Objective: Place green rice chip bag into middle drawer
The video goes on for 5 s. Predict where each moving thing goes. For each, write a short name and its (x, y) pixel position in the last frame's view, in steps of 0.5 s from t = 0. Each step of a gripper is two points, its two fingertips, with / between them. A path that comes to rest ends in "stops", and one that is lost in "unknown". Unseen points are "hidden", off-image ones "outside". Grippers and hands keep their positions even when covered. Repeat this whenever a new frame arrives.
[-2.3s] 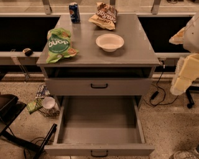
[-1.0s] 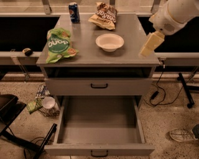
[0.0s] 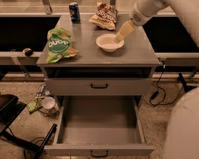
green rice chip bag: (60, 45) (60, 45) (60, 45) (60, 45) (60, 45) (61, 46) (60, 46) (62, 44) (69, 40) (76, 35) (87, 42)
robot gripper: (116, 42)/(117, 39) (102, 40)/(104, 36) (78, 37)/(81, 34) (61, 35)/(65, 33) (45, 35)/(50, 36) (43, 46)/(61, 40) (46, 49)/(59, 44) (51, 47)/(56, 44) (59, 42)/(64, 40) (66, 37)/(71, 35) (76, 44)/(82, 41)

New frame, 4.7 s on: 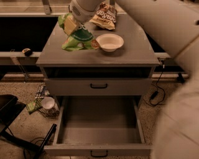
green rice chip bag: (78, 34) (92, 46) (106, 73) (107, 110) (100, 129) (99, 128) (104, 111) (103, 112) (102, 113) (100, 116) (99, 116)
robot gripper: (67, 35)/(73, 33) (81, 49)/(86, 46) (93, 75)/(98, 71) (95, 109)/(98, 105) (90, 127)/(93, 123) (90, 125)/(93, 122) (97, 106)/(99, 104) (97, 107)/(99, 104) (95, 107)/(97, 104) (93, 107)/(95, 104) (93, 107)/(95, 105)

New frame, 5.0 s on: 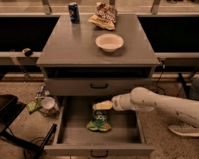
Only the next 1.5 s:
robot gripper: (93, 107)/(95, 105) (95, 116)/(97, 113) (98, 134)/(100, 129) (111, 151)/(111, 145)

